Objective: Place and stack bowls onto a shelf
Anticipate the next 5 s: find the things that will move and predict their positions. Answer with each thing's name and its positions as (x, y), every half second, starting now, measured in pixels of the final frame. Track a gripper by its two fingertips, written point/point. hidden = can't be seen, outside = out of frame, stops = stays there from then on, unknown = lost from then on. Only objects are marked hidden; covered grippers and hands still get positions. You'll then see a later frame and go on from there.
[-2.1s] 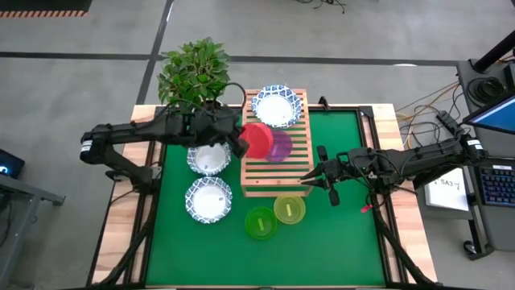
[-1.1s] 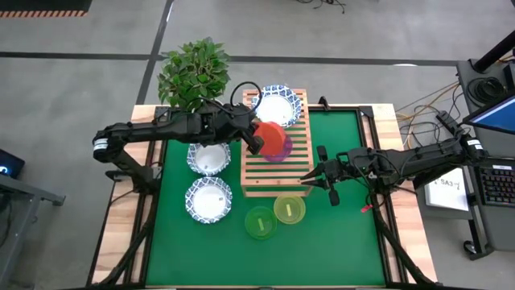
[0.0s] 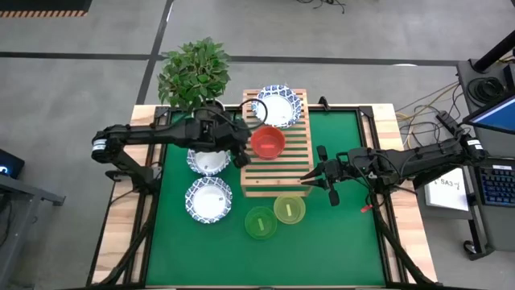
yellow bowl: (290, 209) (290, 209) (290, 209) (290, 209) (290, 209) (290, 209) (290, 209) (286, 213) (281, 218) (278, 163) (274, 136)
robot's left gripper: (244, 137)/(246, 141) (252, 141)/(254, 144) (244, 172)/(245, 176) (240, 212)/(240, 217) (224, 189)/(224, 194) stops
robot's right gripper: (301, 182)/(300, 179) (301, 182)/(300, 179) (300, 177)/(299, 175) (301, 202)/(300, 200) (292, 218)/(292, 216) (285, 231)/(285, 225) (289, 223)/(289, 216) (297, 236)/(297, 236) (286, 237)/(286, 237) (273, 165)/(273, 165) (268, 152)/(268, 151)

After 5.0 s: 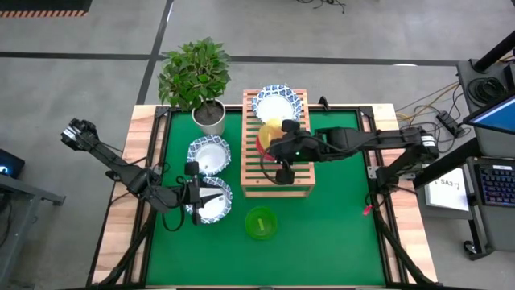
yellow bowl: (274, 136) (273, 139) (273, 142) (274, 149) stops
blue-patterned paper bowl: (208, 200) (208, 200) (208, 200) (208, 200) (208, 200) (208, 200) (208, 200) (208, 200) (214, 197) (224, 193) (246, 148)
robot's left gripper: (222, 188)/(222, 192) (222, 188)/(222, 192) (222, 188)/(222, 192) (222, 188)/(222, 192) (221, 187)/(222, 192) (217, 192)/(217, 197) (214, 213)/(215, 222) (212, 215)/(213, 224) (211, 221)/(211, 222) (218, 214)/(218, 214) (237, 168)/(237, 168)
robot's right gripper: (268, 152)/(268, 151) (268, 154)/(269, 146) (263, 146)/(263, 145) (270, 155)/(270, 155) (279, 159)/(279, 159) (290, 200)/(290, 200) (288, 205)/(288, 205) (289, 205)/(289, 205) (290, 205)/(290, 205) (297, 207)/(297, 207) (300, 211)/(300, 211)

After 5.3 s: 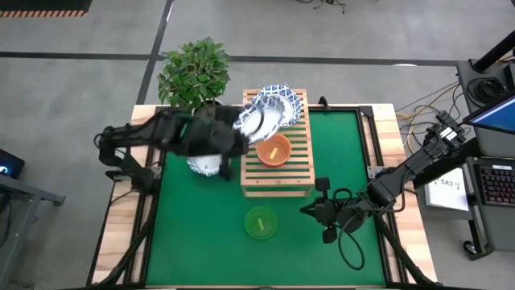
blue-patterned paper bowl: (259, 120) (269, 114) (278, 107) (278, 107) (278, 108) (279, 106) stops
robot's left gripper: (251, 140)/(251, 140) (261, 116)/(261, 116) (268, 115)/(269, 118) (267, 114)/(268, 122) (263, 113)/(264, 119) (263, 116)/(263, 117) (265, 119)/(265, 119) (267, 111)/(267, 111) (261, 112)/(261, 113) (263, 135)/(263, 135) (243, 196)/(243, 196)
robot's right gripper: (300, 211)/(300, 211) (301, 210)/(301, 210) (301, 210)/(301, 210) (301, 210)/(301, 210) (301, 210)/(301, 210) (301, 210)/(301, 210) (299, 211)/(299, 211) (299, 211)/(299, 211) (299, 211)/(299, 211) (298, 211)/(298, 211) (289, 218)/(289, 218)

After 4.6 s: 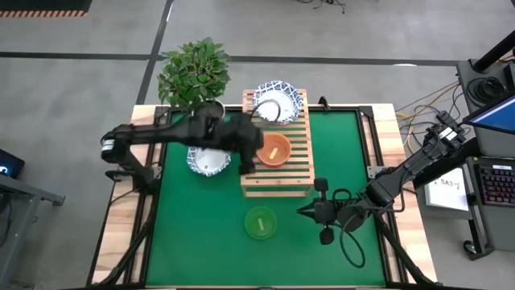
green bowl: (261, 223) (261, 223) (261, 223) (261, 223) (261, 224) (253, 225) (257, 191) (265, 163) (268, 157) (272, 150) (273, 148)
robot's left gripper: (262, 145)/(262, 145) (238, 208)/(238, 208) (225, 219)/(225, 219) stops
robot's right gripper: (297, 212)/(297, 212) (285, 221)/(285, 221) (265, 228)/(265, 228) (261, 240)/(258, 231) (264, 240)/(262, 231) (262, 243)/(262, 243) (256, 216)/(256, 216) (269, 167)/(269, 167) (273, 159)/(273, 158) (274, 161)/(274, 154) (282, 171)/(282, 170)

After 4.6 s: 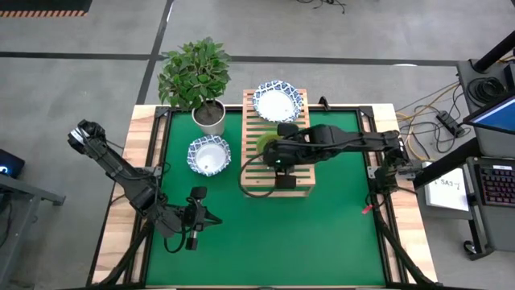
blue-patterned paper bowl: (209, 155) (209, 155) (209, 155) (209, 155) (209, 155) (212, 158) (216, 164) (241, 123) (259, 95) (268, 93) (272, 98)
robot's left gripper: (222, 221)/(222, 221) (223, 218)/(223, 218) (217, 189)/(217, 189) (213, 171)/(215, 177) (214, 169)/(216, 176) (217, 176)/(217, 176) (215, 181)/(215, 181) (244, 155)/(244, 155) (261, 115)/(261, 115) (270, 108)/(270, 108) (270, 102)/(272, 108)
robot's right gripper: (274, 161)/(275, 154) (285, 176)/(285, 176) (286, 199)/(286, 198) (294, 194)/(294, 194) stops

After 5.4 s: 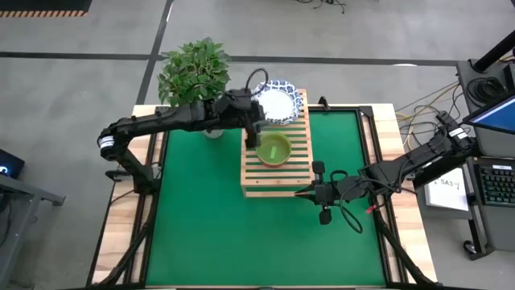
robot's left gripper: (267, 113)/(269, 121) (249, 176)/(248, 177) (216, 182)/(216, 182) (202, 175)/(202, 175) (200, 175)/(200, 175) (203, 177)/(203, 177) stops
robot's right gripper: (295, 194)/(295, 194) (299, 197)/(299, 197) (313, 192)/(313, 192) (320, 182)/(320, 182) (330, 177)/(330, 176) (331, 178)/(331, 178) (329, 161)/(329, 160) (336, 144)/(336, 144) stops

